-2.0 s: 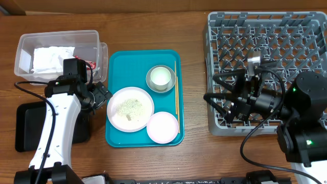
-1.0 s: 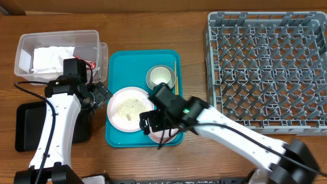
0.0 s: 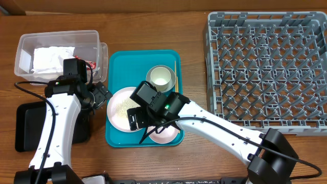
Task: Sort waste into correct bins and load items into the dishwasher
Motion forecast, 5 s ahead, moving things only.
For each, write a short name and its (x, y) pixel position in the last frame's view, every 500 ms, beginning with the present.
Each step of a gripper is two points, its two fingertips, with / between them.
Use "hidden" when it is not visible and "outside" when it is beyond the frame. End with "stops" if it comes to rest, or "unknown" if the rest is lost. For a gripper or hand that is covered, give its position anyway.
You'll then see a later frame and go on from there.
small pink bowl: (162, 127) hidden hidden hidden (177, 114) (215, 80) (252, 45) (271, 27) (264, 31) (264, 42) (270, 54)
robot's right gripper: (131, 122)/(156, 118) (143, 136)/(161, 128) (150, 146)/(162, 136) (155, 146)/(161, 140) (158, 142)/(159, 142) (163, 118)/(163, 118) (234, 35)/(234, 35) (280, 26)/(280, 27) (269, 30)/(269, 30) (276, 33)/(275, 34) (288, 38)/(289, 47)

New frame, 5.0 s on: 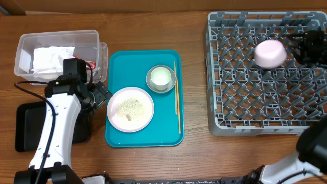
white cup: (160, 78) (160, 78) (160, 78) hidden hidden hidden hidden (243, 44) (251, 56) (247, 62) (241, 63)
robot's right gripper: (288, 38)/(289, 47) (264, 51)/(270, 59) (152, 64)/(171, 60) (147, 80)/(160, 76) (152, 81)/(159, 79) (151, 84)/(152, 84) (163, 61)/(163, 61) (253, 34)/(253, 34) (259, 55)/(259, 55) (259, 57)/(259, 57) (247, 58)/(247, 58)

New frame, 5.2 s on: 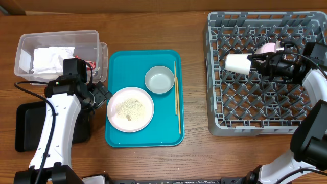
white cup: (239, 64) (239, 64) (246, 69) (251, 74) (252, 74) (253, 76) (256, 75) stops
robot's right gripper: (247, 58)/(247, 58) (248, 60)/(248, 60) (261, 67)/(262, 70) (272, 65)/(275, 69) (244, 58)/(245, 58) (255, 69)/(255, 69) (260, 67)/(261, 68) (211, 68)/(230, 68) (209, 78)/(223, 78) (209, 85)/(218, 85) (209, 75)/(213, 75)

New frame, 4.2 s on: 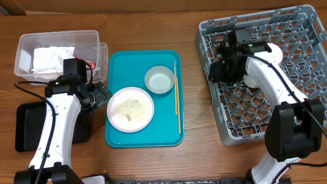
grey bowl: (159, 80) (159, 80) (159, 80) (159, 80) (159, 80) (159, 80) (159, 80) (159, 80) hidden hidden (209, 40)
robot's right gripper: (210, 80)/(221, 79) (208, 82)/(213, 82) (209, 72)/(213, 73) (208, 69)/(213, 70) (206, 55)/(213, 59) (168, 65)/(180, 63) (144, 76)/(156, 72) (144, 77)/(154, 75) (143, 84)/(149, 83) (143, 76)/(144, 76) (192, 33)/(192, 33)

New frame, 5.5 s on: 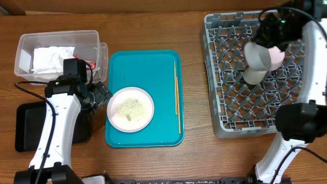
grey bowl: (258, 56) (281, 55) (265, 77) (267, 89) (263, 91) (257, 90) (264, 90) (269, 81) (265, 83) stops
robot's right gripper: (253, 43)/(253, 43) (276, 41)/(277, 41) (267, 65)/(267, 65) (274, 79)/(274, 79) (274, 78)/(274, 78) (264, 79)/(264, 79) (272, 79)/(270, 83) (303, 68)/(304, 77) (273, 69)/(278, 76) (241, 73)/(251, 77) (248, 73)/(256, 76)

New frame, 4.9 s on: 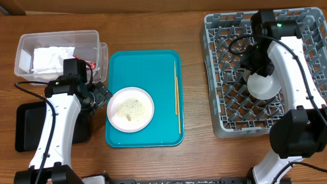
grey bowl: (264, 84) (269, 83) (272, 76) (261, 82) (258, 84) (258, 86) (255, 86) (249, 82) stops
robot's right gripper: (247, 70)/(257, 74) (255, 76)/(255, 76) (259, 65)/(259, 65) (251, 78)/(251, 79) (262, 77)/(262, 78) (258, 84)/(258, 84) (278, 80)/(280, 85) (279, 78)/(283, 83) (227, 71)/(239, 72) (224, 76)/(236, 76) (229, 82)/(232, 82)

